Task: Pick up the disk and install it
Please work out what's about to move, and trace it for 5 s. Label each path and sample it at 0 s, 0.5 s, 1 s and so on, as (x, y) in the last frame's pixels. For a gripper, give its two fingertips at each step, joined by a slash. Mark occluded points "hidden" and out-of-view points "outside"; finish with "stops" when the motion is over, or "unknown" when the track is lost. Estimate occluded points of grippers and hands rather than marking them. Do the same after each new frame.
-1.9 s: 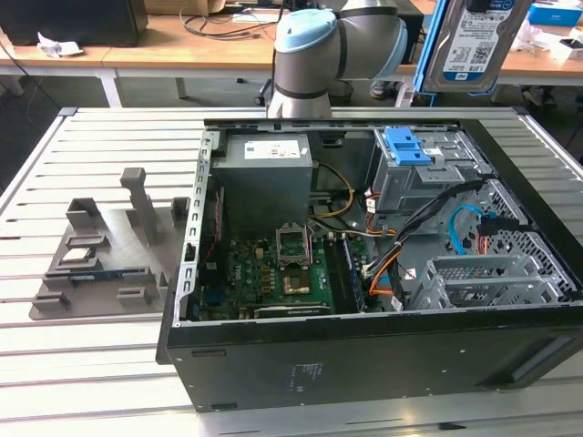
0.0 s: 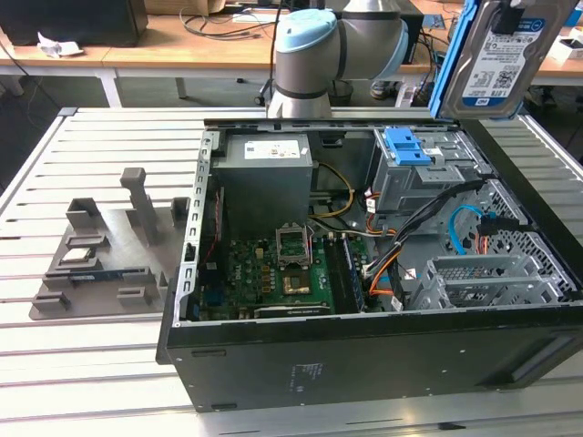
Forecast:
hard disk in blue caddy: (496, 47) (497, 52) (498, 57) (499, 62) (500, 67) (506, 76) (512, 84) (518, 93) (523, 99) (529, 107) (536, 117)
gripper: (495, 24)/(506, 33) (493, 29)/(505, 39) (489, 32)/(502, 43) (491, 36)/(503, 46) (499, 45)/(513, 57) (507, 54)/(522, 66) (514, 61)/(529, 74) (520, 67)/(536, 81) (526, 74)/(543, 89) (532, 81)/(550, 97) (540, 89)/(558, 106)

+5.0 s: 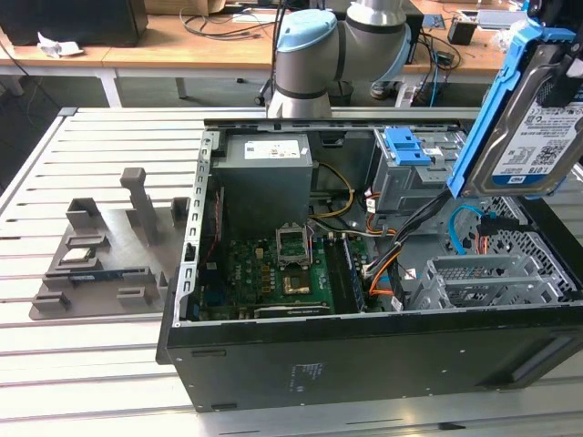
hard disk in blue caddy: (536, 117) (545, 130) (552, 139) (554, 142) (555, 145) (553, 150) (550, 154) (547, 159) (542, 167) (537, 175) (533, 182)
gripper: (540, 89)/(558, 106) (551, 102)/(571, 120) (561, 113)/(581, 133) (570, 122)/outside (568, 118)/outside (568, 118)/outside (567, 119)/outside (560, 129)/(579, 153) (553, 139)/(572, 162) (548, 147)/(566, 170) (543, 154)/(560, 177)

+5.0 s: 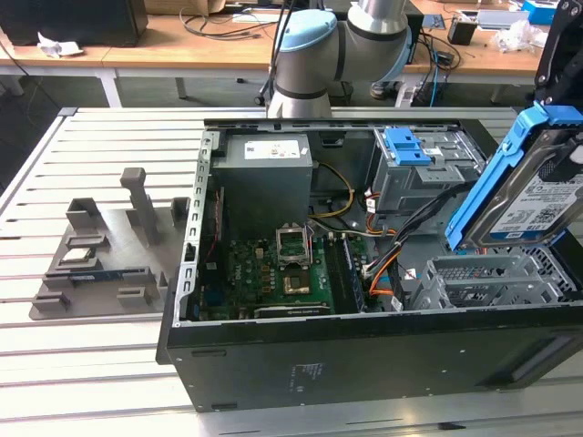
hard disk in blue caddy: (533, 182) (527, 193) (522, 201) (521, 202) (520, 203) (520, 208) (518, 207) (515, 208) (513, 211) (508, 220) (504, 226)
gripper: (543, 154)/(560, 177) (539, 160)/(556, 183) (534, 175)/(550, 198) (534, 175)/(550, 198) (532, 177)/(548, 200) (530, 182)/(547, 205) (525, 180)/(541, 202) (524, 182)/(540, 204) (521, 187)/(536, 208) (516, 195)/(530, 216) (511, 202)/(525, 223)

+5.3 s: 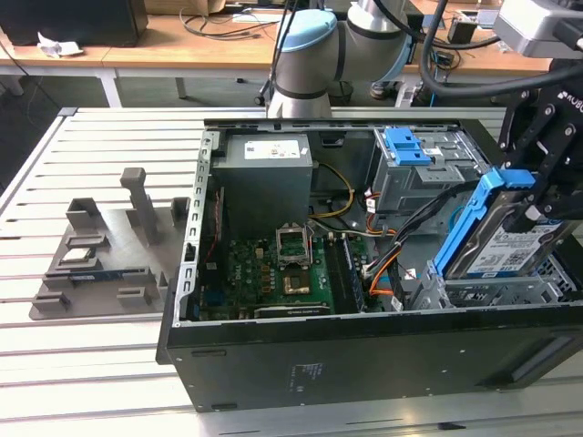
hard disk in blue caddy: (502, 230) (499, 235) (495, 242) (492, 247) (486, 258) (480, 270) (474, 282) (471, 289) stops
gripper: (508, 206)/(522, 227) (505, 211)/(518, 232) (499, 219)/(512, 240) (496, 224)/(508, 245) (496, 224)/(508, 245) (495, 221)/(510, 247) (500, 231)/(504, 238) (502, 234)/(502, 235) (518, 231)/(518, 231) (531, 225)/(531, 226) (523, 216)/(523, 217)

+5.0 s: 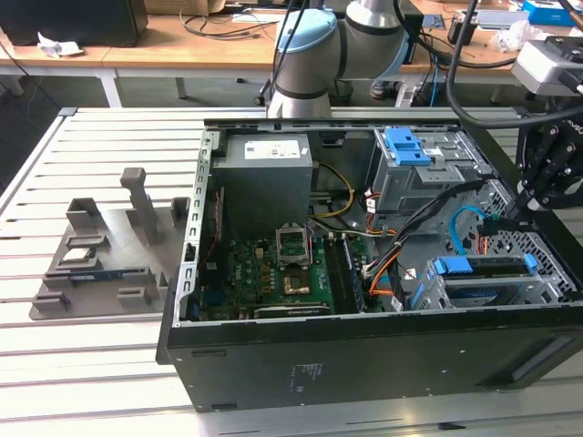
black power connector with coloured wires: (487, 229) (487, 229) (487, 229) (487, 229) (487, 229) (486, 229) (485, 229) (486, 230) (489, 235) (494, 241) (499, 248)
gripper: (523, 216)/(523, 217) (521, 218)/(521, 218) (518, 213)/(524, 223) (514, 210)/(522, 224) (510, 216)/(519, 229) (507, 219)/(515, 232) (508, 221)/(514, 229) (509, 223)/(512, 228) (516, 234)/(519, 238) (517, 242)/(520, 247) (513, 247)/(516, 251)

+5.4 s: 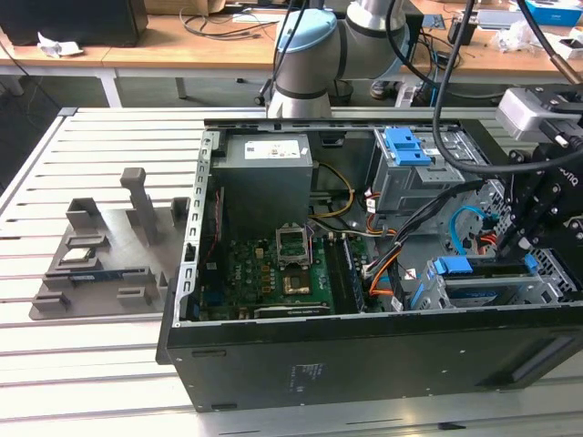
gripper: (512, 249)/(515, 254) (511, 252)/(514, 256) (509, 254)/(512, 258) (508, 253)/(512, 259) (512, 244)/(518, 254) (520, 232)/(521, 233) (526, 221)/(526, 221) (526, 220)/(527, 221) (523, 216)/(530, 225) (499, 212)/(508, 226) (492, 214)/(502, 228)

